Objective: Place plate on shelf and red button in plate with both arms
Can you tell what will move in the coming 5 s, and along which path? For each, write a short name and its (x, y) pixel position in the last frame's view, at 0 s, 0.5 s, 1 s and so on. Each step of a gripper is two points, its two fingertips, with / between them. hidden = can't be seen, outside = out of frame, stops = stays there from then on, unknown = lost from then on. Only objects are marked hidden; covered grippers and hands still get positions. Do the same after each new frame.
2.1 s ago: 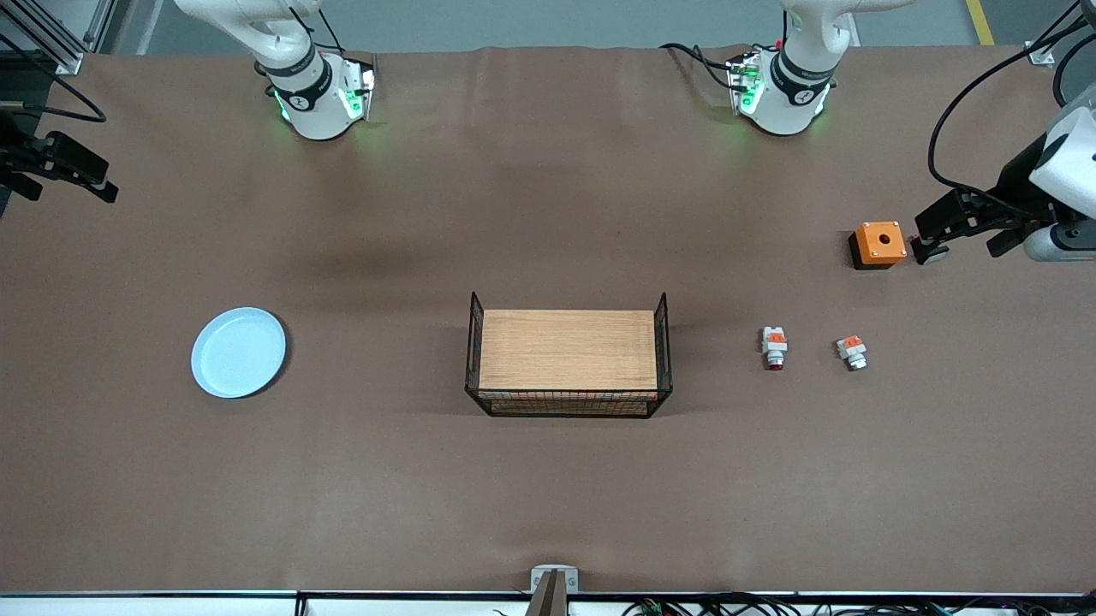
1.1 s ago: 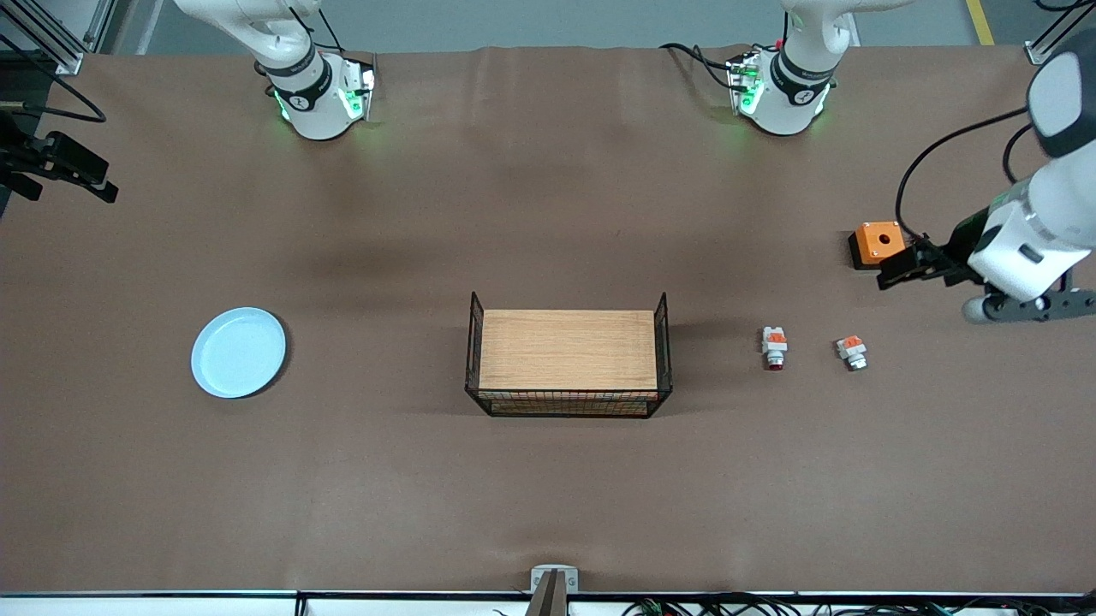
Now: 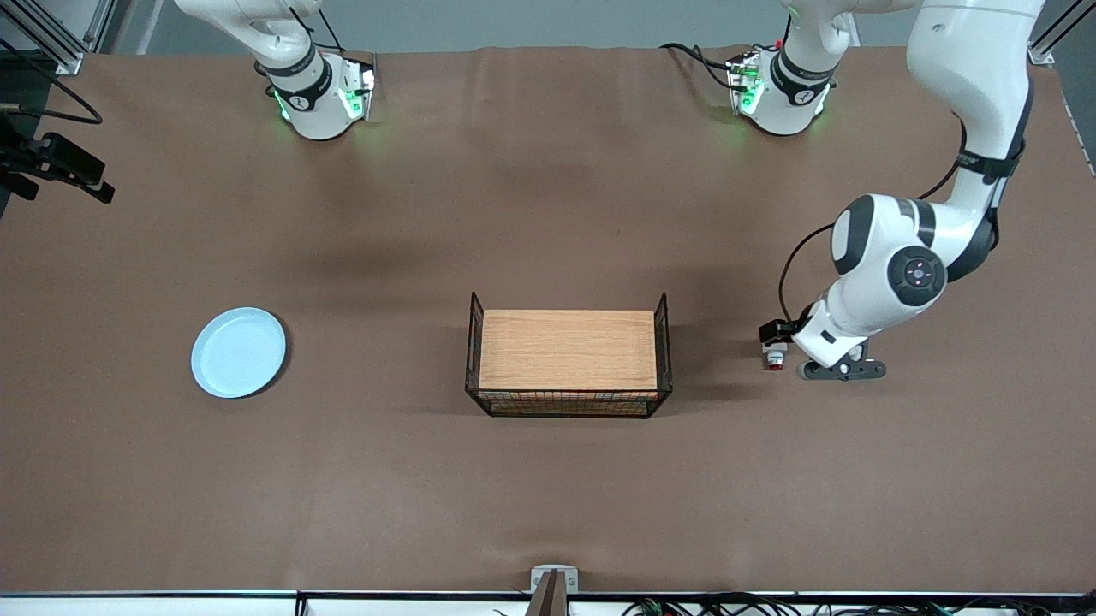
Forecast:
red push button with white body: (774, 347) (774, 347) (774, 347) (774, 347) (786, 353) (817, 353) (854, 348) (842, 325) (801, 315) (758, 298) (728, 283)
robot's left gripper: (769, 342)/(816, 341) (758, 345)/(803, 346) (757, 345)/(794, 346) (765, 346)/(784, 347) (772, 353)/(792, 353) (813, 353)/(835, 352) (841, 346)/(865, 343) (831, 324)/(856, 319) (787, 317)/(811, 309) (741, 302)/(764, 291) (705, 286)/(726, 271)
robot's right gripper: (39, 194)/(109, 197) (75, 245)/(139, 249) (101, 325)/(157, 331) (138, 348)/(183, 351) (149, 348)/(190, 351) (163, 350)/(203, 353) (174, 349)/(210, 352) (188, 349)/(206, 350) (195, 349)/(197, 350) (191, 360)/(193, 360) (179, 335)/(180, 336)

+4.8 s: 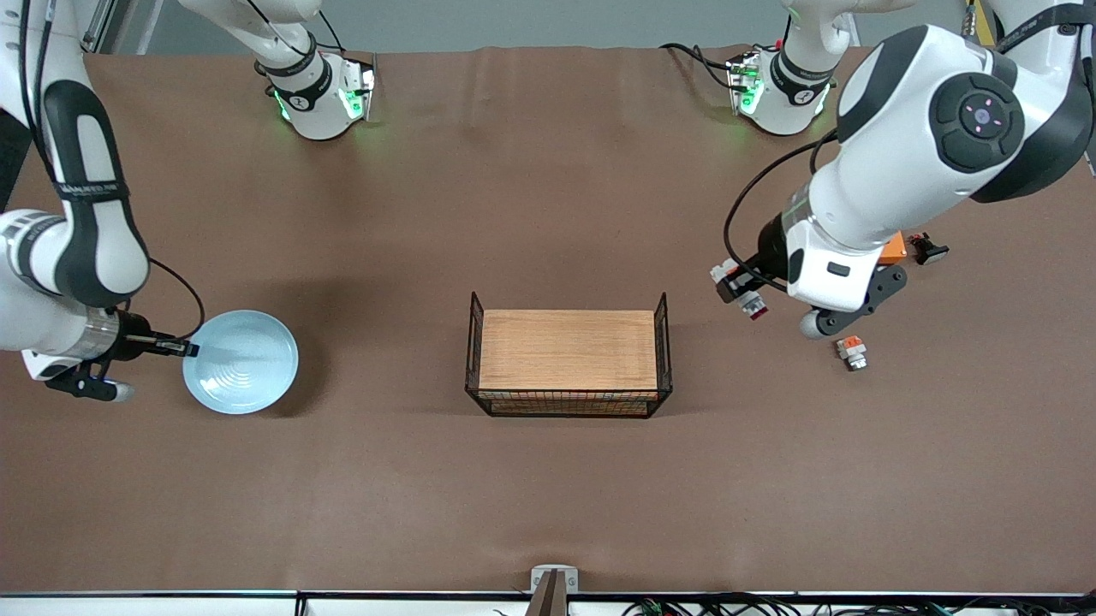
light blue plate: (240, 361) (248, 339) (299, 321) (400, 294) (464, 297) (513, 309) (552, 325) (558, 335) stops
red push button with white body: (740, 289) (715, 277) (704, 274) (703, 275) (705, 277) stops
robot's left gripper: (723, 294)/(745, 281) (695, 282)/(714, 265) (688, 281)/(707, 263) (689, 284)/(707, 266) (692, 286)/(709, 267) stops
robot's right gripper: (191, 349)/(193, 350) (192, 315)/(193, 316) (264, 269)/(265, 271) (390, 230)/(391, 232) (489, 222)/(489, 224) (539, 245)/(539, 247) (560, 272)/(560, 274) (567, 284)/(566, 286) (567, 288)/(567, 290) (567, 290)/(565, 304) (572, 277)/(564, 321)

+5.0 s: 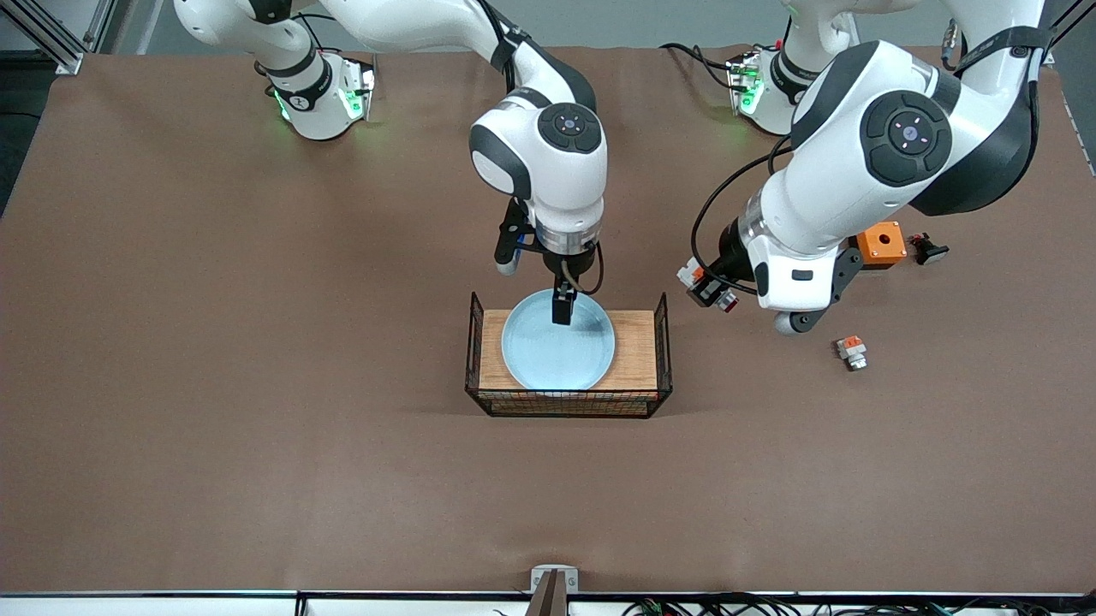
red push button with white body: (707, 284) (699, 294) (642, 301) (589, 305) (565, 317) (562, 326) (558, 335) (557, 343) stops
robot's left gripper: (695, 294)/(712, 275) (687, 302)/(702, 283) (631, 313)/(642, 291) (578, 318)/(584, 295) (555, 331)/(559, 309) (547, 347)/(550, 326) (546, 349)/(549, 327) (549, 353)/(552, 332) (550, 360)/(553, 332) (561, 367)/(565, 316) (630, 334)/(642, 278)
robot's right gripper: (572, 277)/(564, 322) (542, 281)/(541, 330) (461, 275)/(477, 330) (302, 281)/(347, 321) (135, 290)/(195, 311) (104, 287)/(168, 301) (101, 290)/(164, 295) (102, 277)/(166, 282) (64, 241)/(133, 246) (67, 214)/(136, 218) (54, 191)/(126, 195)

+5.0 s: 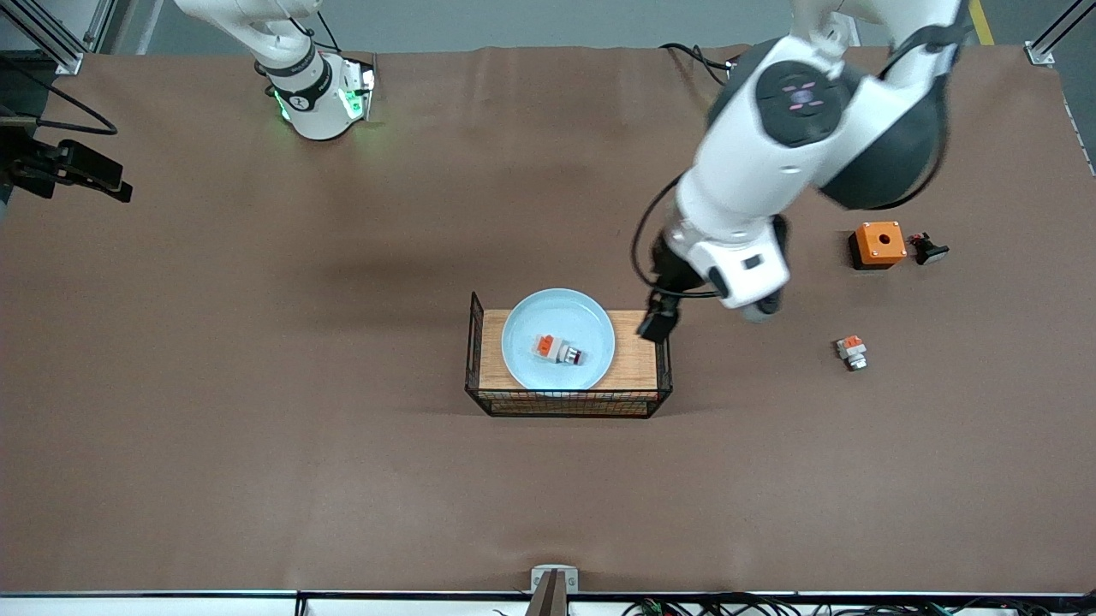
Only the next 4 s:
robot's left gripper: (640, 333)/(653, 276) (765, 288)/(797, 237) (852, 257)/(904, 229) (900, 268)/(958, 252) (945, 279)/(1005, 270) (936, 283)/(998, 274) (936, 283)/(998, 274) (949, 273)/(1013, 264) (952, 250)/(1019, 242)

